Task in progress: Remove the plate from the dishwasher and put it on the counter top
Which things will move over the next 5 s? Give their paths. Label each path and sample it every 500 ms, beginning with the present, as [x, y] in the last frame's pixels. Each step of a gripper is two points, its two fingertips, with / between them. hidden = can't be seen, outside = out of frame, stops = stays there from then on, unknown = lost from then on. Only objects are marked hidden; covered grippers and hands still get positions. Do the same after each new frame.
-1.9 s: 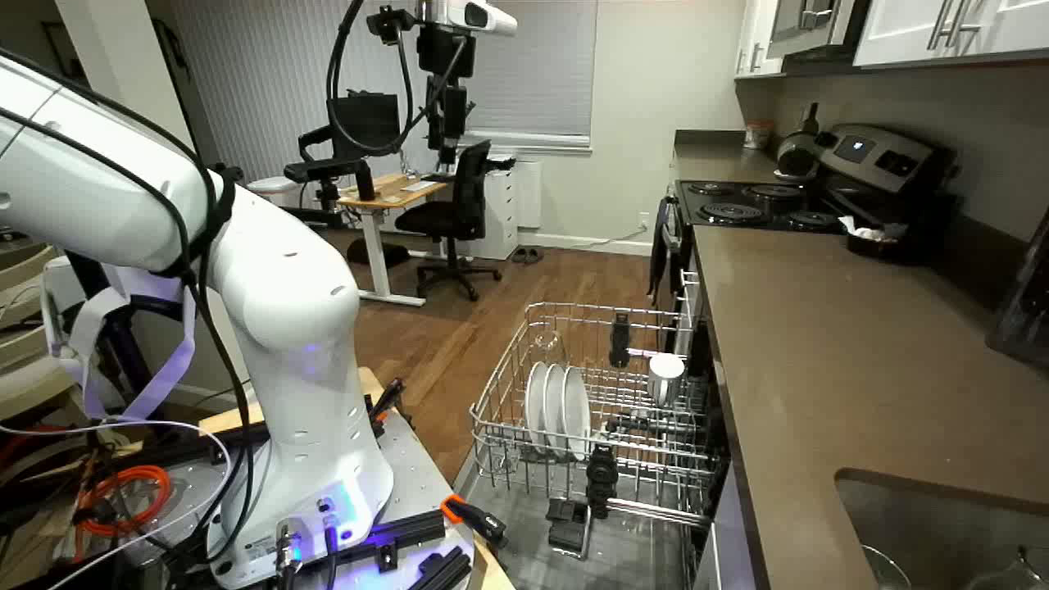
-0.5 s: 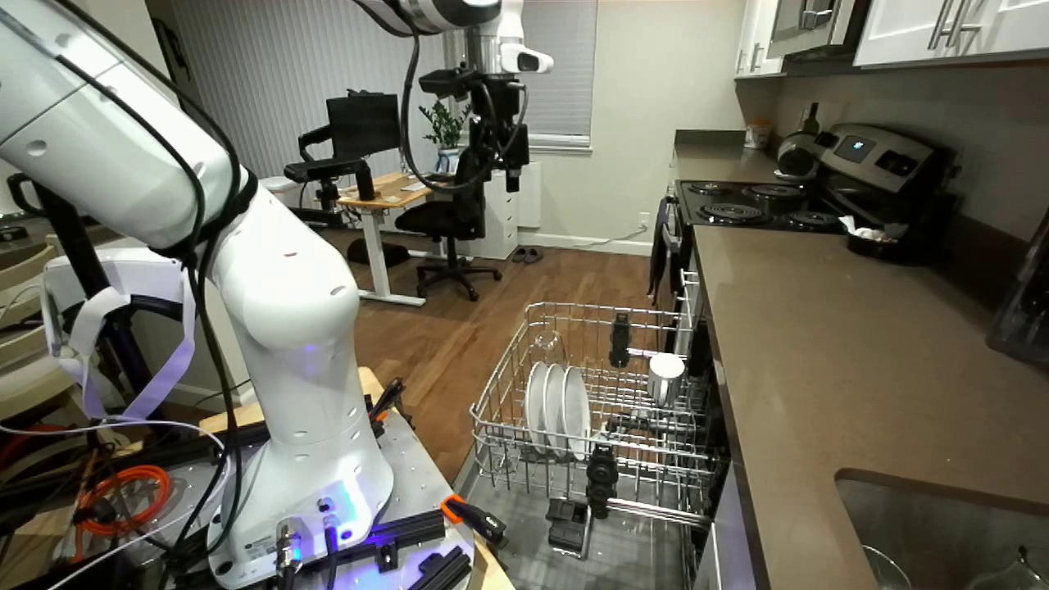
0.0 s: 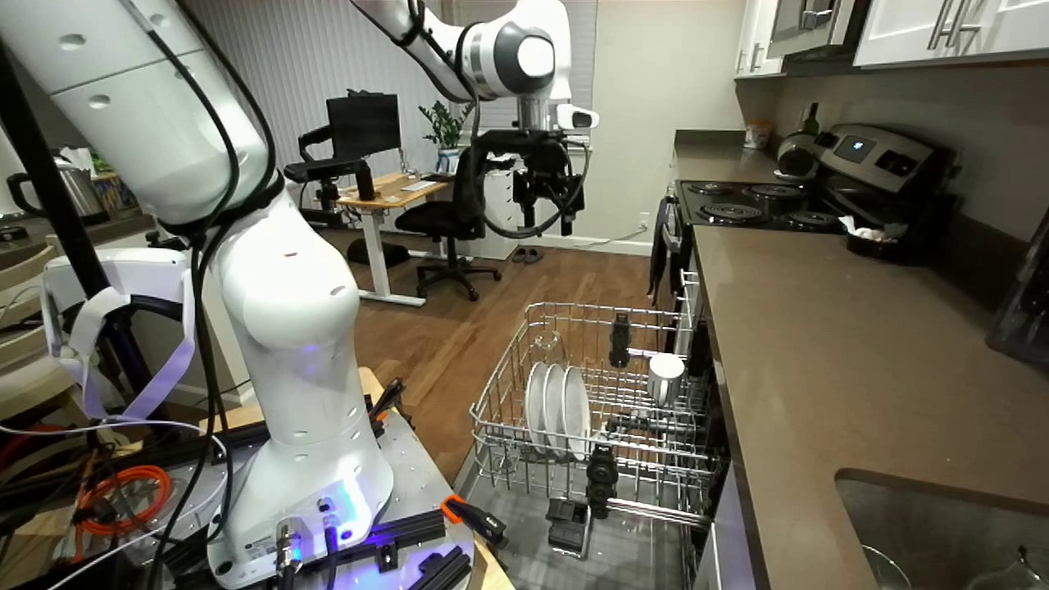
gripper: [564, 235]/[531, 227] [588, 262]/[553, 253] [585, 272]/[551, 263] [602, 307]/[566, 300] [615, 339]/[579, 331] [609, 359]/[573, 350] [602, 372]/[565, 364] [598, 383]/[560, 374] [584, 396]/[555, 385] [570, 394]/[560, 388] [578, 385]/[573, 382]

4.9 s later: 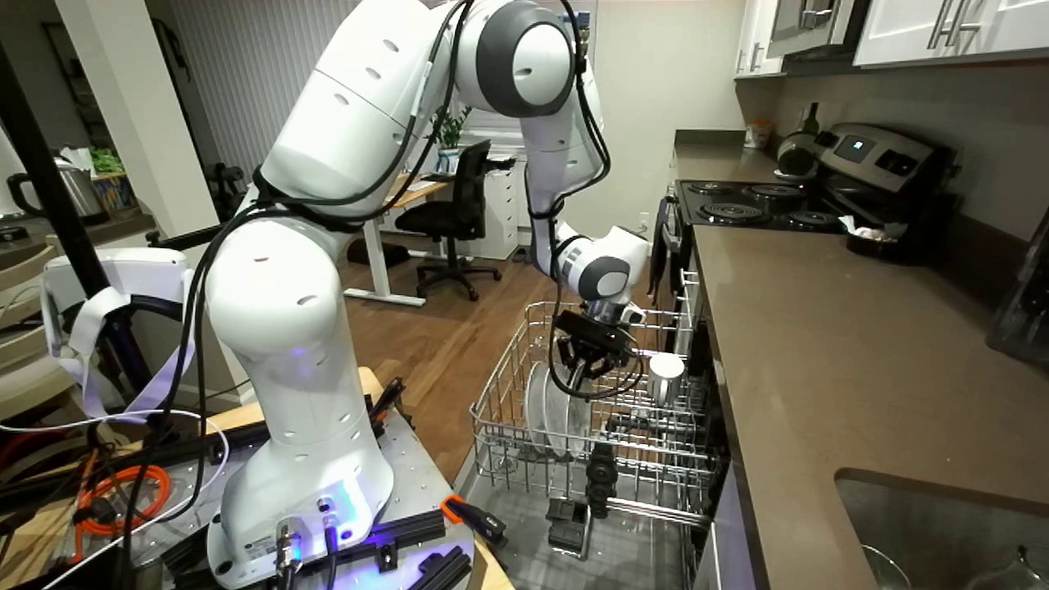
gripper: [576, 389]/[570, 385] [581, 372]/[576, 369] [584, 349]/[579, 346] [588, 337]/[580, 333] [591, 357]/[565, 344] [584, 378]/[550, 359] [572, 382]/[551, 370] [576, 383]/[551, 369] [581, 385]/[552, 369] [591, 388]/[560, 373] [591, 392]/[563, 381]

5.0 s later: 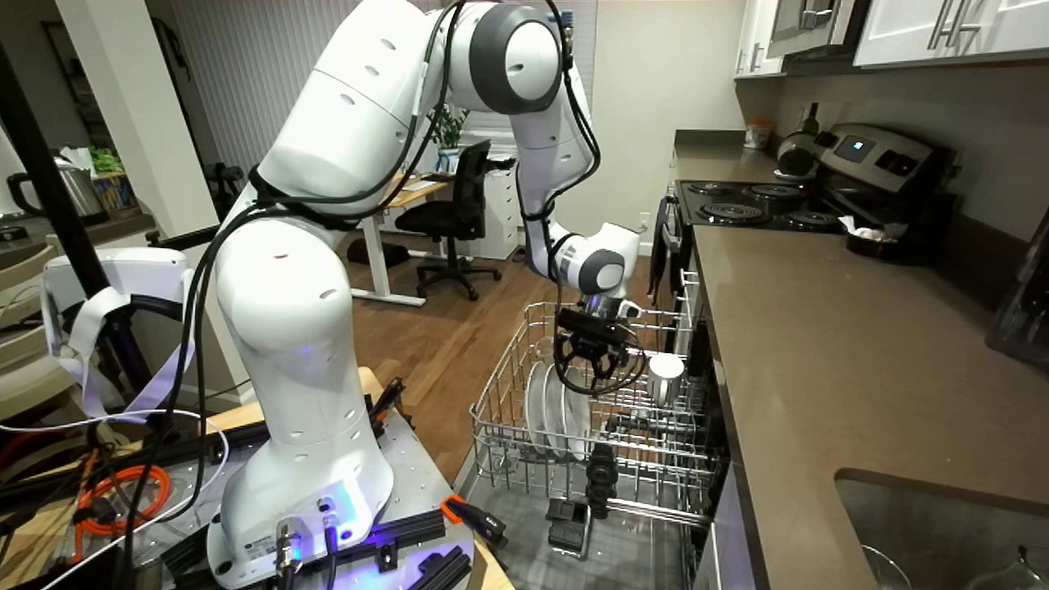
white plate: [575, 411] [575, 411] [579, 410] [579, 404] [577, 398] [570, 389] [561, 370] [576, 358] [591, 345] [606, 331] [629, 312]
gripper: [591, 392]/[563, 381] [575, 396]/[562, 390] [578, 391]/[571, 388] [581, 385]/[575, 383] [578, 378]/[572, 376] [571, 364]/[565, 362] [562, 347]/[555, 345] [566, 339]/[560, 337] [581, 325]/[575, 324] [596, 311]/[590, 312] [609, 303]/[603, 304]

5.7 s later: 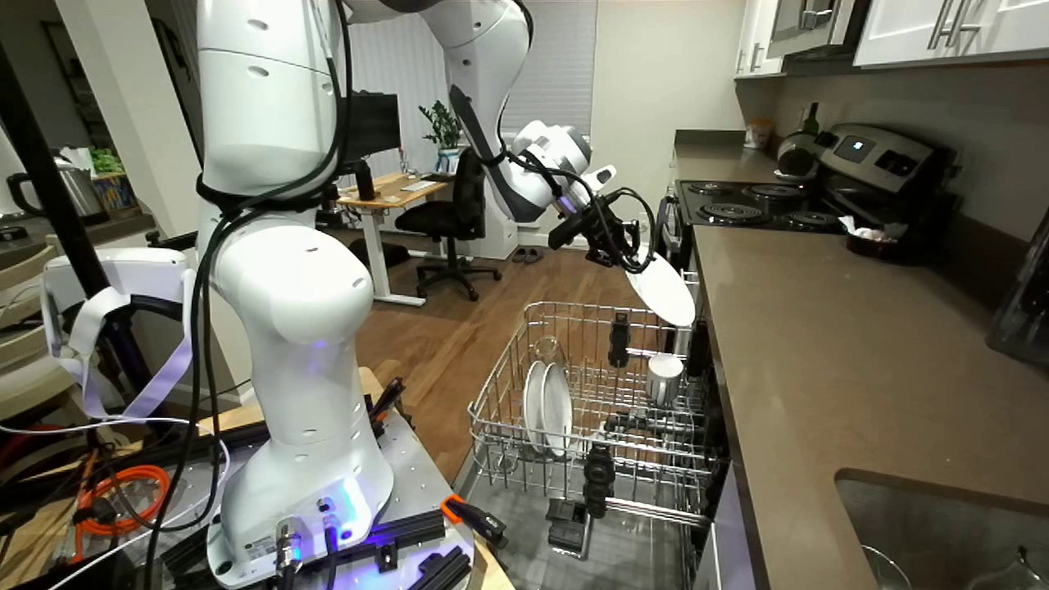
white plate: [659, 287] [674, 279] [686, 277] [703, 280] [728, 288] [752, 297] [766, 304] [762, 309] [760, 311] stops
gripper: [641, 271]/[636, 274] [654, 262]/[649, 266] [664, 261]/[659, 264] [680, 265]/[675, 269] [709, 280]/[704, 284] [736, 286]/[731, 289] [742, 286]/[737, 290] [738, 292]/[732, 296] [736, 303]/[722, 311] [747, 292]/[718, 309] [718, 296]/[692, 308]

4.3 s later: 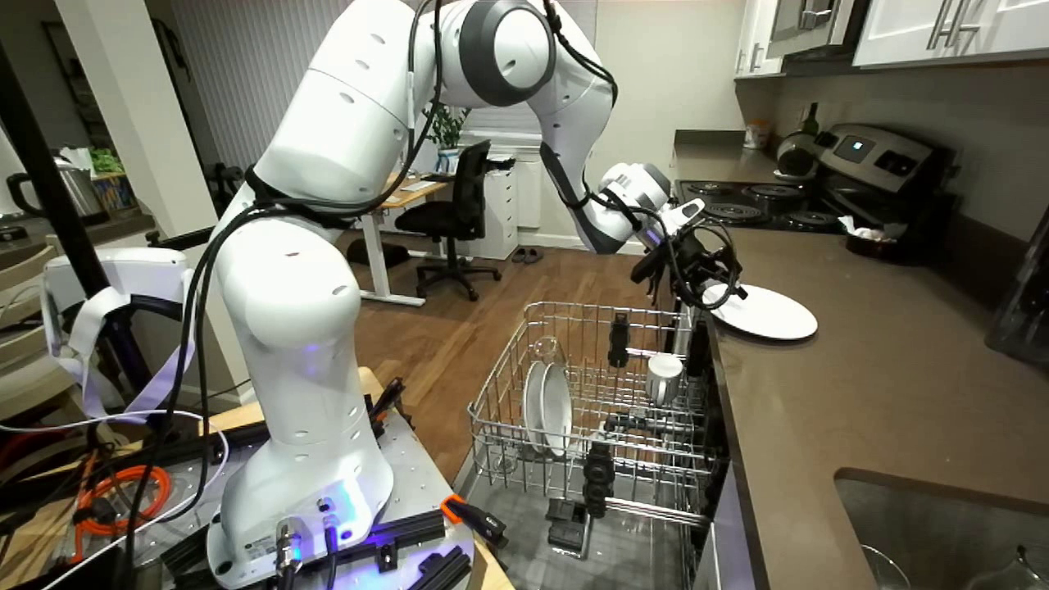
gripper: [745, 298]/[723, 311] [729, 294]/[700, 307] [718, 300]/[690, 311] [728, 301]/[697, 314] [723, 299]/[692, 310] [720, 281]/[684, 294] [721, 285]/[684, 297] [724, 291]/[687, 302] [730, 300]/[693, 312] [734, 303]/[696, 314] [739, 302]/[702, 312]

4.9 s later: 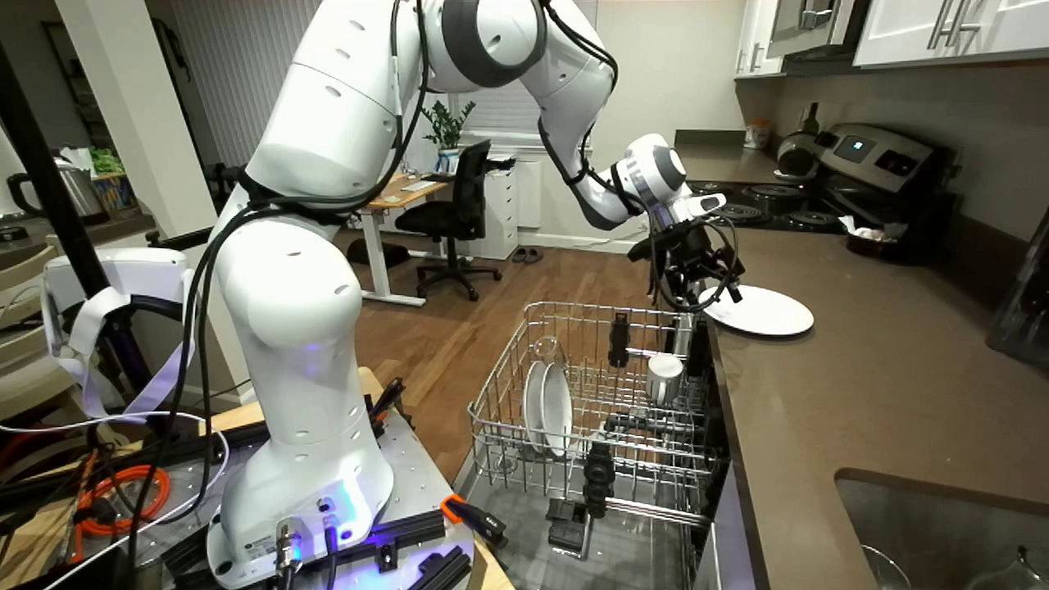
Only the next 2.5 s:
gripper: [738, 302]/[701, 312] [745, 302]/[708, 312] [750, 298]/[713, 309] [738, 296]/[701, 304] [685, 275]/[649, 276] [644, 253]/[606, 248]

